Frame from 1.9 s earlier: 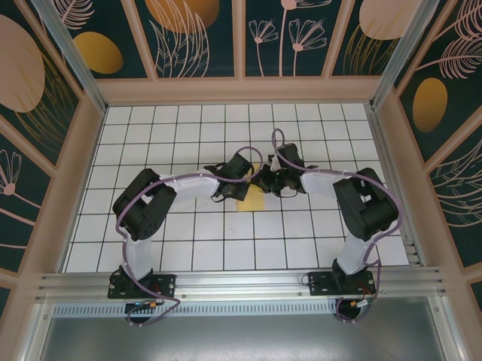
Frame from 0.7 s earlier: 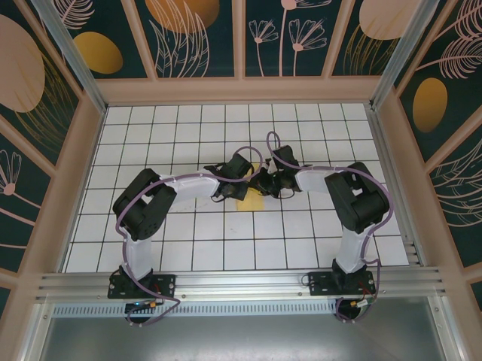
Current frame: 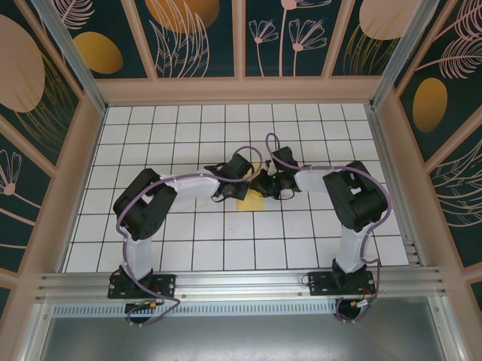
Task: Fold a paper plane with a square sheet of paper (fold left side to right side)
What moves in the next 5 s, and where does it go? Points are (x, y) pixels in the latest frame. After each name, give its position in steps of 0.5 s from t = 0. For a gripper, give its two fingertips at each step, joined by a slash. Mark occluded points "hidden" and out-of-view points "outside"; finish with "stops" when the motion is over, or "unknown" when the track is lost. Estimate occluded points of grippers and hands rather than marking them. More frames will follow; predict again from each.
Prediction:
robot's left gripper: (237, 189)/(238, 189) (238, 188)/(238, 188) (236, 187)/(240, 188) (240, 188)/(247, 189) (245, 206)/(252, 208) (244, 205)/(253, 206) (247, 195)/(256, 196) (247, 200)/(256, 201) (245, 201)/(254, 202) stops

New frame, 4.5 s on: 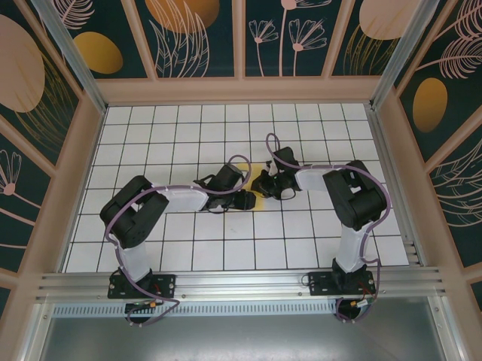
robot's left gripper: (245, 202)/(253, 203) (245, 203)/(253, 203) (246, 203)/(253, 204) (246, 203)/(253, 203) (247, 203)/(254, 203) (247, 203)/(254, 203) (247, 203)/(254, 204) (243, 209)/(250, 210) (239, 215)/(246, 216) (248, 201)/(255, 201) (242, 209)/(249, 209)
robot's right gripper: (252, 190)/(254, 191) (255, 186)/(255, 186) (248, 194)/(248, 194) (250, 193)/(251, 193) (261, 185)/(262, 186) (274, 176)/(274, 176) (254, 190)/(254, 190) stops

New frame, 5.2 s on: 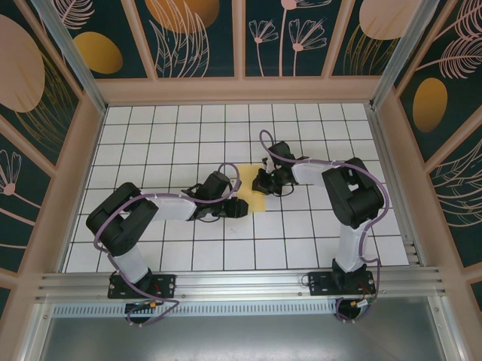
robot's left gripper: (240, 211)/(247, 211) (240, 211)/(247, 211) (240, 211)/(247, 211) (240, 210)/(247, 211) (240, 210)/(247, 211) (240, 210)/(246, 210) (240, 200)/(252, 201) (234, 186)/(248, 185) (241, 188)/(245, 188) (240, 184)/(242, 184) (238, 186)/(246, 186)
robot's right gripper: (254, 190)/(254, 190) (256, 185)/(256, 185) (244, 199)/(244, 199) (246, 199)/(246, 199) (249, 196)/(250, 196) (260, 188)/(261, 188) (274, 171)/(278, 172) (277, 168)/(290, 174) (270, 175)/(281, 181) (258, 181)/(268, 188) (258, 181)/(268, 187)

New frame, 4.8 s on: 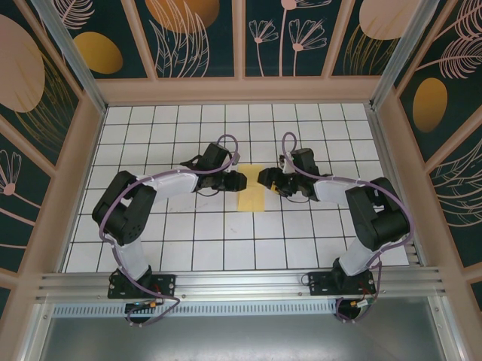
yellow paper sheet: (251, 187) (251, 187) (250, 187) (250, 186) (254, 169) (260, 141) (257, 133) (257, 136) (242, 143) (221, 165) (221, 181)
robot's left gripper: (237, 184)/(245, 184) (242, 188)/(245, 188) (241, 185)/(241, 185) (239, 186)/(241, 186) (220, 171)/(239, 171) (232, 155)/(250, 152) (249, 147)/(255, 144) (253, 147)/(254, 146) (238, 157)/(240, 157) (218, 175)/(220, 176) (223, 191)/(233, 196)
robot's right gripper: (257, 180)/(267, 186) (258, 181)/(268, 187) (257, 182)/(266, 188) (250, 184)/(255, 188) (257, 173)/(257, 173) (265, 140)/(265, 140) (264, 133)/(264, 133) (264, 133)/(264, 133) (276, 135)/(282, 138) (308, 151)/(317, 156) (322, 160)/(330, 165)

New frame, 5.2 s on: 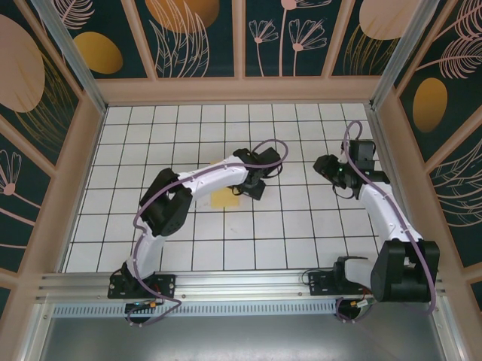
robot's left gripper: (236, 186)/(252, 193) (206, 169)/(227, 167) (197, 182)/(214, 175) (203, 186)/(218, 179) (207, 190)/(220, 183) (211, 189)/(220, 183) (214, 187)/(218, 184) (215, 185)/(217, 184) stops
robot's right gripper: (317, 165)/(325, 171) (257, 169)/(264, 173) (224, 157)/(232, 160) (228, 165)/(235, 167) (228, 165)/(235, 167) (228, 165)/(235, 167) (228, 165)/(235, 167) (235, 165)/(246, 166) (215, 209)/(227, 199) (210, 211)/(223, 196) (213, 206)/(223, 195)

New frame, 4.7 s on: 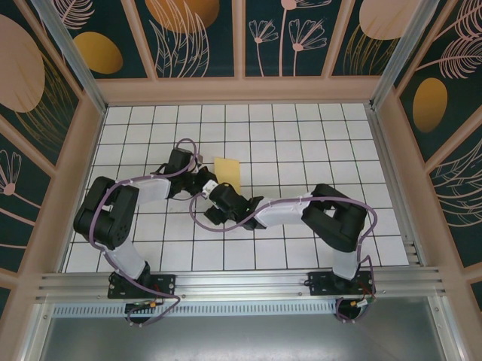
robot's left gripper: (217, 183)/(218, 183) (217, 183)/(218, 183) (216, 184)/(219, 182) (209, 184)/(218, 178) (222, 161)/(227, 159) (224, 172)/(227, 170) stops
robot's right gripper: (210, 210)/(223, 195) (215, 204)/(222, 196) (220, 198)/(221, 198) (227, 201)/(228, 201) (227, 201)/(228, 201) (227, 197)/(227, 197) (230, 191)/(230, 191) (235, 188)/(235, 187) stops

